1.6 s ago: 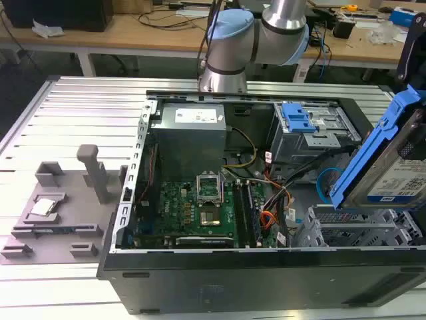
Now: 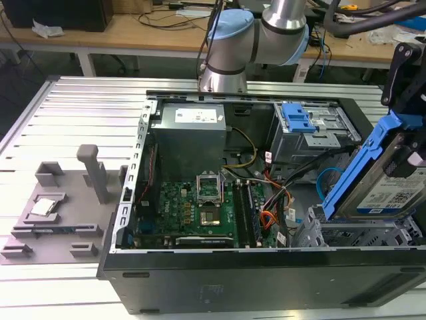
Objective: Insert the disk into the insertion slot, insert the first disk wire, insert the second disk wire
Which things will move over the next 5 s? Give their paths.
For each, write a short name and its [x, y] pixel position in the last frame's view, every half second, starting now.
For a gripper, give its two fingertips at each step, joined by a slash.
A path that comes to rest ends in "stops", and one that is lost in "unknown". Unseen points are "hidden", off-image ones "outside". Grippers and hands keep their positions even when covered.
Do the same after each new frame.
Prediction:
hard disk in blue caddy: [390, 171] [387, 173] [383, 174] [379, 176] [376, 180] [372, 185] [367, 190] [363, 195] [363, 195] [350, 218] [345, 228]
gripper: [384, 155]/[397, 174] [378, 162]/[391, 182] [373, 158]/[384, 177] [371, 159]/[382, 177] [367, 164]/[378, 182] [363, 170]/[373, 188] [358, 176]/[368, 194] [354, 182]/[363, 200] [353, 183]/[362, 201] [352, 180]/[364, 203] [355, 187]/[360, 197]

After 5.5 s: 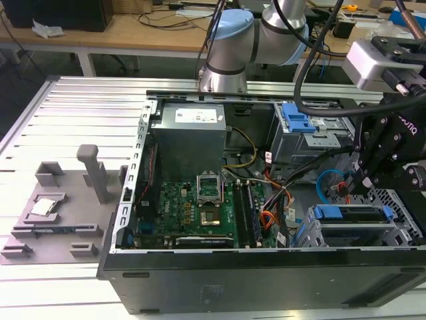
gripper: [357, 192]/[358, 192] [357, 192]/[358, 192] [357, 192]/[357, 192] [363, 191]/[363, 191] [369, 180]/[370, 180] [370, 179]/[370, 179] [368, 175]/[372, 183] [366, 174]/[373, 186] [364, 177]/[371, 188] [362, 180]/[368, 191] [359, 180]/[365, 192]

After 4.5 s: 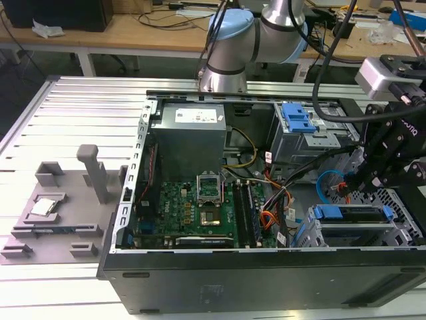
red and orange power wire: [343, 189] [343, 189] [343, 189] [345, 191] [346, 193] [347, 194] [349, 196] stops
gripper: [362, 180]/[368, 191] [359, 180]/[365, 192] [357, 182]/[363, 194] [357, 183]/[363, 194] [359, 186]/[361, 192] [362, 195]/[365, 200] [368, 200]/[371, 205] [369, 202]/[372, 207] [368, 204]/[371, 209] [369, 205]/[372, 210] [371, 207]/[373, 212]

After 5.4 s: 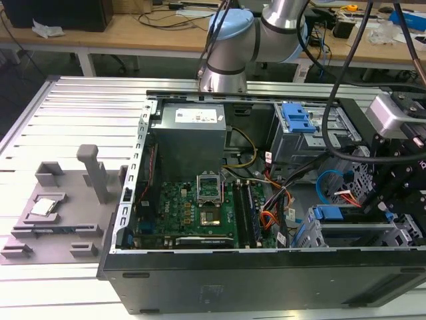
gripper: [371, 208]/[373, 214] [370, 209]/[373, 215] [374, 201]/[380, 210] [382, 194]/[385, 199] [393, 186]/[393, 186] [393, 185]/[393, 186] [393, 185]/[393, 186] [389, 179]/[397, 192] [383, 179]/[391, 192] [374, 178]/[382, 191] [367, 166]/[374, 178]

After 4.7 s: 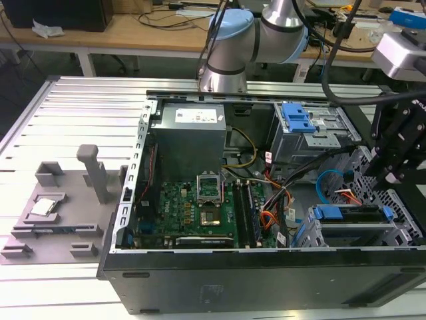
gripper: [372, 176]/[380, 188] [365, 166]/[372, 178] [361, 166]/[368, 178] [358, 166]/[365, 178] [356, 166]/[362, 177] [352, 163]/[359, 174] [349, 164]/[357, 175] [344, 171]/[352, 182] [345, 173]/[353, 184] [348, 178]/[351, 182] [353, 187]/[355, 191]

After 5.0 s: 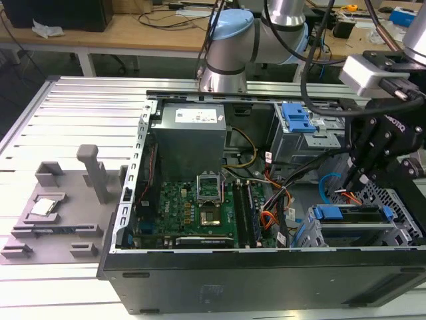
blue data wire: [330, 185] [333, 189] [335, 191] [335, 191] stops
gripper: [353, 187]/[355, 191] [357, 203]/[360, 207] [357, 206]/[359, 210] [357, 203]/[359, 207] [357, 203]/[360, 207] [358, 204]/[360, 208] [358, 205]/[360, 209] [357, 208]/[359, 212] [356, 209]/[358, 213] [355, 207]/[360, 215] [362, 198]/[368, 206]

